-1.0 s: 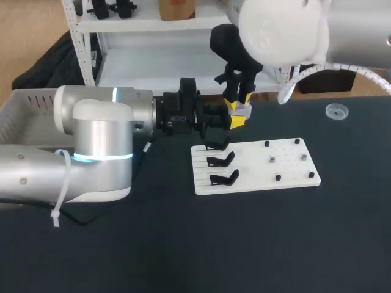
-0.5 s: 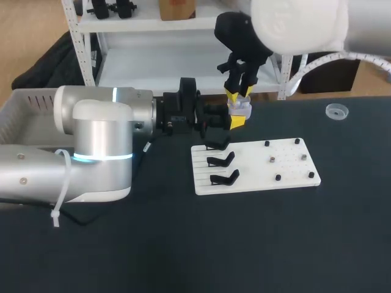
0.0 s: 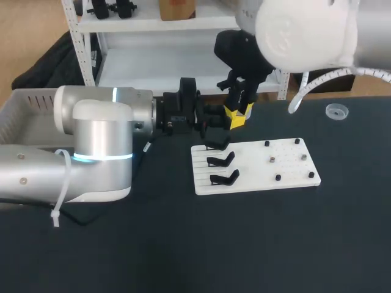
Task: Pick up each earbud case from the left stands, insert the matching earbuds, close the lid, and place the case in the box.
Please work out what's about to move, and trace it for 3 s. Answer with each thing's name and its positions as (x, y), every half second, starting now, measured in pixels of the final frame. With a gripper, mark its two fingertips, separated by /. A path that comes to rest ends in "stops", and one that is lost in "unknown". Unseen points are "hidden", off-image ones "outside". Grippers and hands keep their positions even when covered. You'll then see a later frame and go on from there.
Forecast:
purple earbud case: (240, 109) (240, 109) (240, 108) (240, 108) (240, 109) (232, 106) (212, 94)
robot's left gripper: (242, 113)/(244, 119) (242, 113)/(244, 119) (242, 113)/(244, 119) (242, 113)/(244, 119) (242, 113)/(244, 119) (242, 113)/(244, 119) (222, 97)/(224, 103)
robot's right gripper: (234, 117)/(242, 113) (230, 115)/(238, 111) (230, 83)/(240, 80) (239, 83)/(249, 82) (241, 98)/(250, 96) (246, 100)/(256, 99) (275, 105)/(290, 110)

